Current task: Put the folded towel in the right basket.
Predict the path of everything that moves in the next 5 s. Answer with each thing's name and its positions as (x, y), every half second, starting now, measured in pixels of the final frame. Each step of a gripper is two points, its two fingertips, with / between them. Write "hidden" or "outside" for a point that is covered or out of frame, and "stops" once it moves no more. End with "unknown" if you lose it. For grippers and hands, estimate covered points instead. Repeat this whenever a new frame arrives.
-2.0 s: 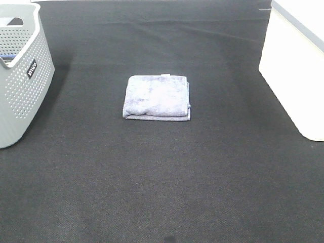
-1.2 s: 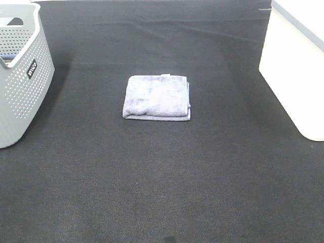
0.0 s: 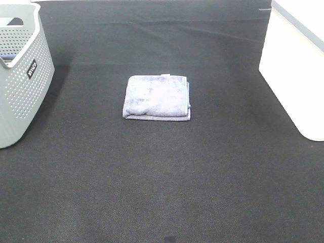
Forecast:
black robot gripper: outside outside outside outside outside outside (277, 1)/(315, 15) (221, 36)/(251, 52) (189, 66)/(215, 78) (178, 83)/(201, 94) (172, 89)/(194, 100)

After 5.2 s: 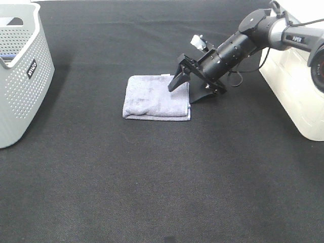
folded lavender towel: (157, 98) (159, 95) (175, 71) (216, 35) (276, 18) (317, 7) hidden hidden hidden hidden hidden
black robot gripper: (170, 91)/(191, 103) (172, 94)/(180, 97) (184, 61)/(188, 64) (198, 24)/(202, 27) outside outside outside outside outside outside outside

